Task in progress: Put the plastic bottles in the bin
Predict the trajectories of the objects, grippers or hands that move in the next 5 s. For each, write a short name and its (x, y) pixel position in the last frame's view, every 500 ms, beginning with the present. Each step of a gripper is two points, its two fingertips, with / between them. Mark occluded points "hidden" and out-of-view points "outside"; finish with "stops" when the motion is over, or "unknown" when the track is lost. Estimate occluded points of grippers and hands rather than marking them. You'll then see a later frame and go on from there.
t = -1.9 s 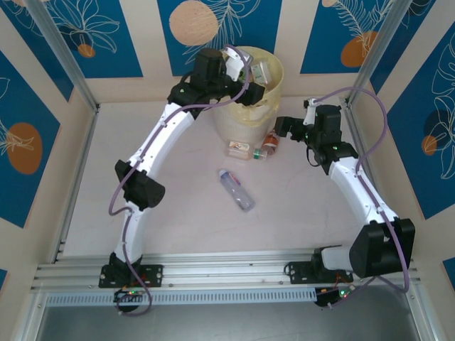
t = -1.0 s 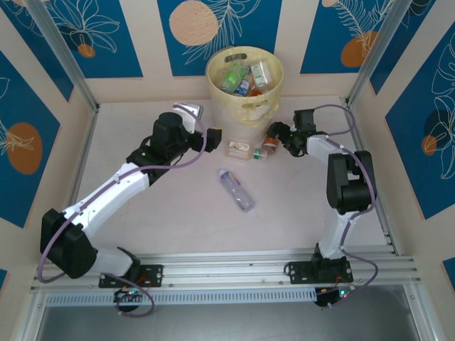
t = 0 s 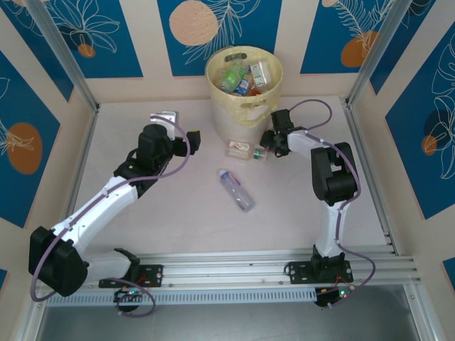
brown coffee bottle: (274, 137) (287, 128) (295, 101) (264, 52) (250, 65) (244, 80) (237, 94) (232, 99) (242, 105) (246, 106) (248, 106)
clear bottle with green neck band: (245, 151) (245, 151) (245, 151) (245, 151) (245, 151) (245, 153) (245, 156) (245, 162) stops
bin with yellow liner: (244, 94) (244, 94) (244, 94) (244, 94) (244, 94) (245, 96) (246, 98) (245, 103) stops
green bottle: (232, 78) (232, 78) (232, 78) (232, 78) (232, 78) (234, 78) (234, 79) (230, 85) hidden (226, 83) (224, 83)
robot's left gripper: (167, 129)/(194, 131) (162, 131)/(189, 131) (158, 132)/(185, 131) (156, 136)/(182, 134) (149, 138)/(175, 135) (146, 141)/(172, 136) (144, 142)/(170, 137) (147, 143)/(172, 137) stops
robot's right gripper: (266, 142)/(278, 147) (277, 139)/(289, 143) (284, 114)/(297, 118) (258, 72)/(271, 68) (250, 82)/(260, 74) (240, 99)/(252, 84) (236, 86)/(254, 78) (211, 102)/(226, 97) (223, 91)/(245, 88) (217, 87)/(238, 87) (217, 84)/(237, 84)

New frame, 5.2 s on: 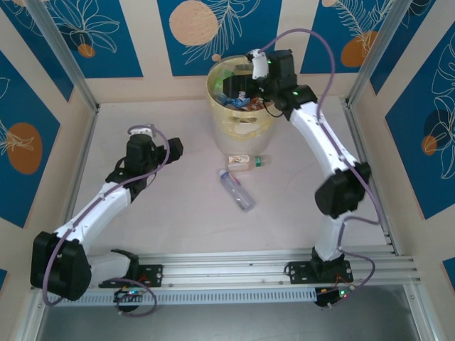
clear bottle with pink label: (237, 190) (237, 190) (237, 190) (235, 191) (238, 148) (241, 104) (244, 60) (246, 76) stops
clear bottle with green neck band: (246, 163) (246, 163) (246, 163) (246, 163) (246, 163) (246, 163) (246, 163) (246, 163) (246, 163) (246, 163) (260, 166)
robot's left gripper: (153, 149)/(176, 142) (164, 163)/(185, 154) (167, 164)/(188, 154) (168, 163)/(188, 154) (168, 161)/(189, 152) (168, 161)/(189, 153) (160, 164)/(182, 155) (164, 163)/(186, 156) (198, 159)/(218, 164) (224, 153)/(240, 165) (244, 164)/(257, 180)
robot's right gripper: (224, 84)/(245, 81) (242, 150)/(262, 140) (236, 200)/(255, 188) (229, 194)/(238, 188) (224, 181)/(232, 174) (232, 97)/(242, 91) (235, 64)/(250, 62) (233, 70)/(256, 67) (232, 81)/(251, 80) (239, 92)/(260, 88) (273, 135)/(297, 136)

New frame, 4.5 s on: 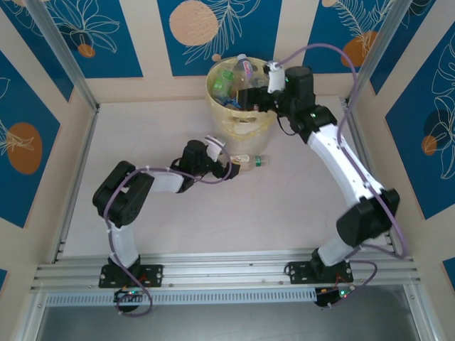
clear bottle with green neck band: (246, 163) (260, 166) (273, 169) (277, 171) (274, 172) (273, 169) (280, 134) (289, 90) (259, 88) (248, 90) (242, 91)
robot's left gripper: (224, 153)/(240, 165) (244, 165)/(257, 181) (246, 168)/(262, 184) (237, 173)/(255, 186) (227, 168)/(247, 178) (223, 171)/(243, 181) (212, 168)/(233, 177) (189, 157)/(213, 161) (183, 159)/(207, 161) (181, 160)/(205, 161) (180, 162)/(204, 161)
robot's right gripper: (240, 93)/(261, 89) (273, 135)/(298, 136) (284, 143)/(308, 148) (273, 164)/(294, 167) (259, 180)/(280, 183) (264, 163)/(285, 168) (276, 159)/(288, 162) (283, 80)/(298, 84) (250, 72)/(267, 81) (249, 68)/(271, 74) (219, 79)/(243, 75)

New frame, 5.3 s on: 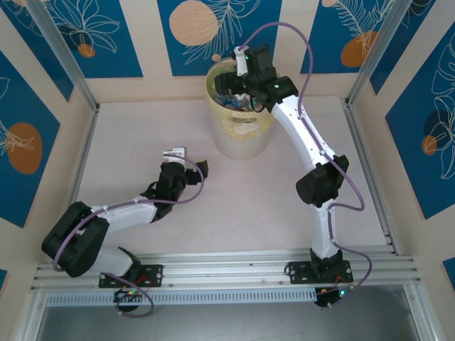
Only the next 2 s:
robot's left gripper: (177, 161)/(201, 160) (122, 152)/(150, 145) (109, 178)/(134, 170) (131, 167)/(155, 167) (130, 166)/(155, 165)
robot's right gripper: (219, 82)/(241, 77) (270, 96)/(299, 95) (306, 160)/(330, 167) (302, 157)/(326, 162) (289, 166)/(312, 166)

